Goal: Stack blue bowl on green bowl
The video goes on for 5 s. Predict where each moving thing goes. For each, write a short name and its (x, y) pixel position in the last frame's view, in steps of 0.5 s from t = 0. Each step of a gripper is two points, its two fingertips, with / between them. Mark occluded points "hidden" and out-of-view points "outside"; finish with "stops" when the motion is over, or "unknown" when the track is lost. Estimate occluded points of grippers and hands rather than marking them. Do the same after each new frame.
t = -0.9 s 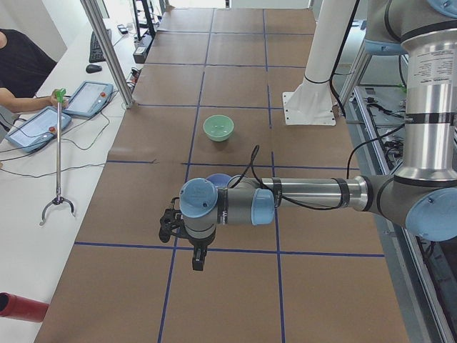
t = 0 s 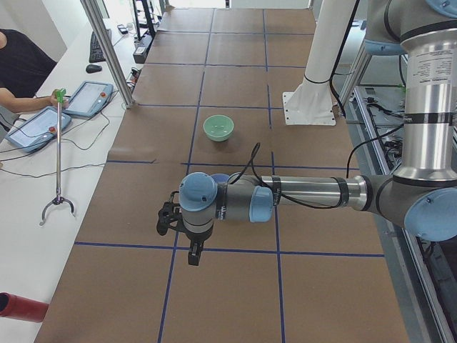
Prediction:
blue bowl: (218, 190) (218, 190) (218, 190) (218, 190) (218, 190) (218, 187) (211, 169) (204, 150) (202, 129) (211, 107) (213, 112)
robot gripper: (193, 265)/(195, 257) (203, 246)/(205, 238) (214, 227)/(214, 218) (220, 216)/(221, 207) (222, 214)/(222, 207) (220, 207)/(220, 204) (212, 187)/(212, 183) (205, 167)/(205, 163) (203, 144)/(203, 141) (215, 121)/(214, 118) (217, 125)/(216, 122)

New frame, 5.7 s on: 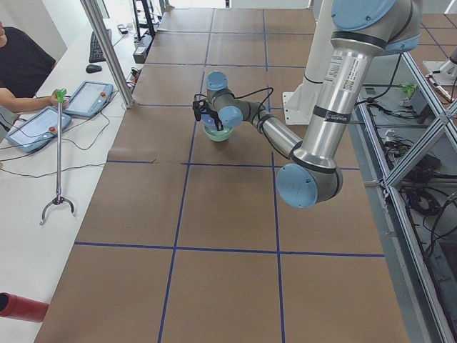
robot gripper: (220, 131)/(218, 128) (214, 132)/(214, 128) (209, 134)/(209, 129) (190, 147)/(192, 142) (166, 166)/(169, 161) (174, 201)/(177, 196) (182, 236)/(184, 230) (189, 267)/(191, 260) (193, 270)/(195, 263) (197, 273)/(199, 266) (197, 273)/(199, 266)

